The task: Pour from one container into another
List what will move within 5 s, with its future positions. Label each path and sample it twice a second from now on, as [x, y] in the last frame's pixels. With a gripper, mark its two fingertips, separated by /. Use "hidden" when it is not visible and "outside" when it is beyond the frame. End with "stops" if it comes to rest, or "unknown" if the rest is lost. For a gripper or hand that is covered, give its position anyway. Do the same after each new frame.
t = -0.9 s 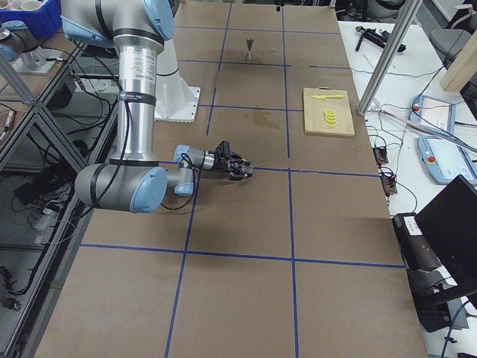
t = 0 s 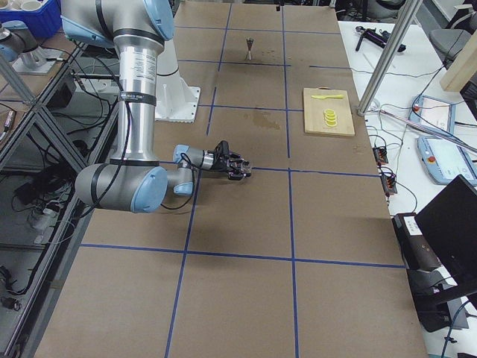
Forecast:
robot's left gripper: [282, 11]/[278, 16] [282, 11]/[278, 16] [282, 11]/[278, 16] [282, 10]/[278, 15] [282, 10]/[278, 15] [282, 11]/[278, 15] [282, 11]/[278, 15] [282, 11]/[278, 15] [282, 10]/[278, 15] [282, 9]/[278, 14] outside/[278, 1]
robot's right gripper: [249, 164]/[251, 175] [248, 163]/[250, 176] [247, 161]/[250, 176] [248, 159]/[250, 174] [245, 161]/[248, 176] [237, 160]/[241, 175] [228, 164]/[233, 180] [227, 177]/[231, 195] [243, 190]/[247, 210] [268, 203]/[274, 224] [277, 211]/[282, 236]

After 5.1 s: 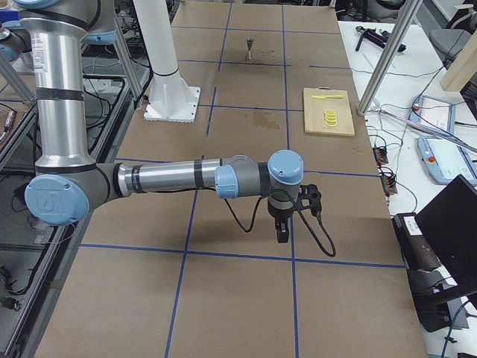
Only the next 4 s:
robot's left gripper: outside outside outside/[275, 2] outside/[276, 3] outside/[271, 4] outside/[268, 2] stops
robot's right gripper: [277, 213]/[280, 238] [272, 217]/[275, 243] [270, 215]/[274, 241] [268, 212]/[271, 236] [268, 211]/[271, 235] [272, 204]/[275, 228] [272, 203]/[275, 227] [270, 206]/[272, 230] [265, 211]/[266, 235]

